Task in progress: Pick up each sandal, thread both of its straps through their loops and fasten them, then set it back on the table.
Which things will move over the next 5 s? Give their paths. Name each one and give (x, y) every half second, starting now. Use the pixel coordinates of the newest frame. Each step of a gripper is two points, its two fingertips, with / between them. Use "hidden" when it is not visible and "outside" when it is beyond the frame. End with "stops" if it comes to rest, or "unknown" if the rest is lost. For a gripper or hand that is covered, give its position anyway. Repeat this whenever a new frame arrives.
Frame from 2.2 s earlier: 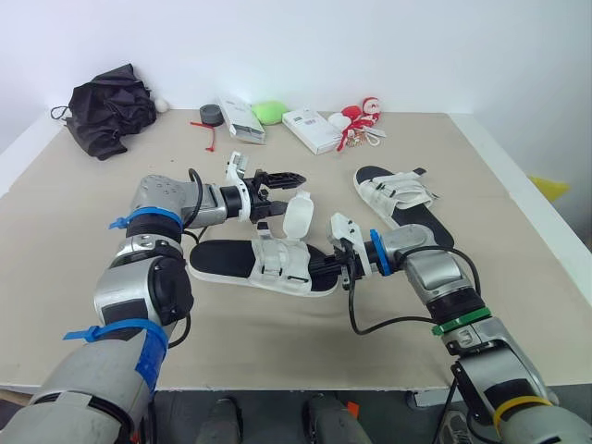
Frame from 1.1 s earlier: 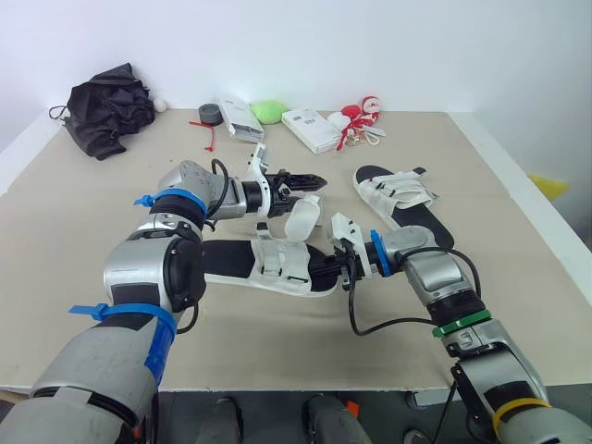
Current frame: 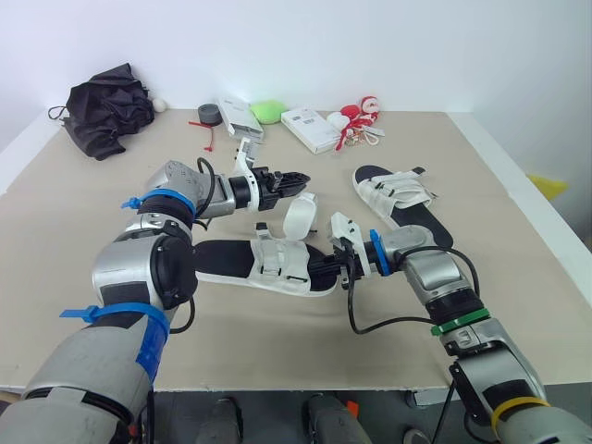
left gripper: (311, 178)/(305, 186) (310, 184)/(294, 205) (317, 196)/(304, 216) (311, 224)/(300, 235) (299, 270)/(290, 267) (322, 219)/(308, 235) (322, 233)/(306, 241) (327, 239)/(318, 244) (320, 237)/(317, 240) (319, 219)/(316, 222) (305, 222)/(305, 216)

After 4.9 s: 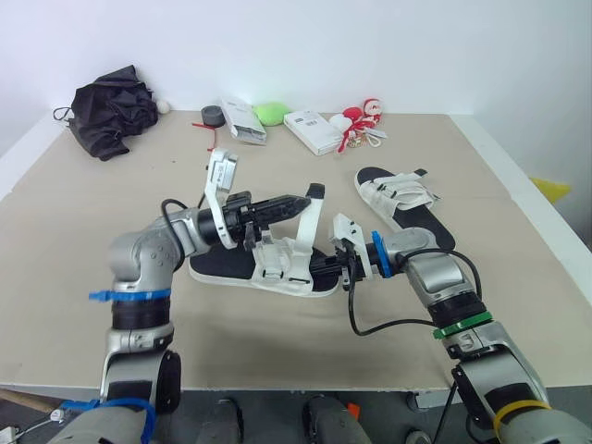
left gripper: (311, 200)/(308, 203) (282, 309)/(291, 265) (280, 349)/(289, 300) (297, 342)/(298, 319) (310, 332)/(304, 329) (304, 311)/(299, 310) (298, 290)/(294, 290) (307, 255)/(302, 257) (307, 261)/(302, 261) (295, 276)/(292, 269) (278, 297)/(278, 279)

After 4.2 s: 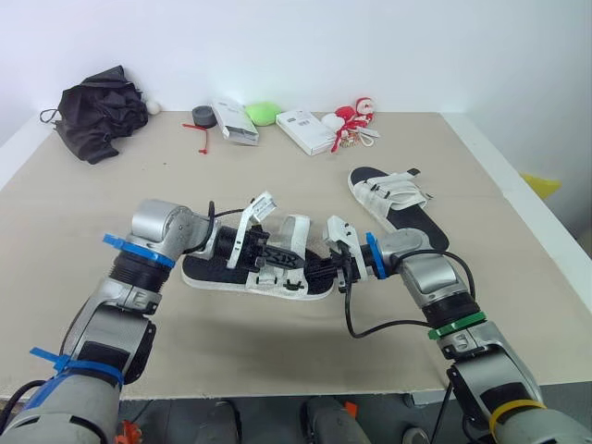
left gripper: (305, 264)/(301, 263) (289, 284)/(287, 273) (272, 305)/(273, 283) (271, 315)/(270, 288) (290, 310)/(281, 287) (294, 309)/(291, 303) (290, 322)/(289, 319) (302, 281)/(299, 281) (307, 245)/(304, 248) (293, 231)/(290, 238) (285, 187)/(281, 194)

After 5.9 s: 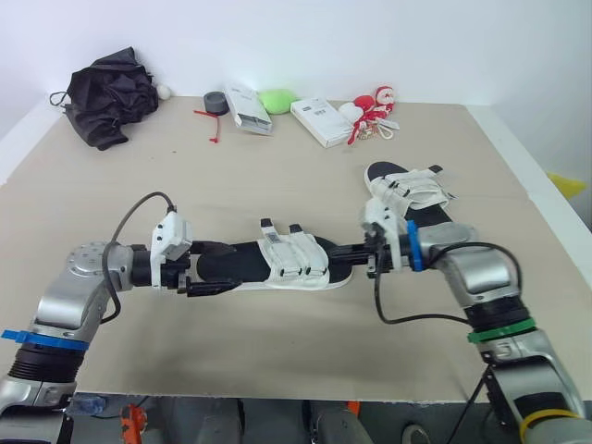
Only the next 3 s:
white and black sandal: (275, 261) (275, 261) (278, 255) (242, 233) (164, 196) stops
left gripper: (242, 282)/(237, 249) (276, 309)/(265, 275) (288, 282)/(281, 267) (259, 240)/(254, 237) (189, 189)/(176, 186) (203, 194)/(162, 193) (202, 217)/(151, 214)
right gripper: (326, 253)/(327, 256) (359, 248)/(360, 252) (355, 261)/(356, 264) (345, 260)/(346, 263) (329, 240)/(330, 243) (324, 222)/(325, 225) (337, 202)/(338, 205)

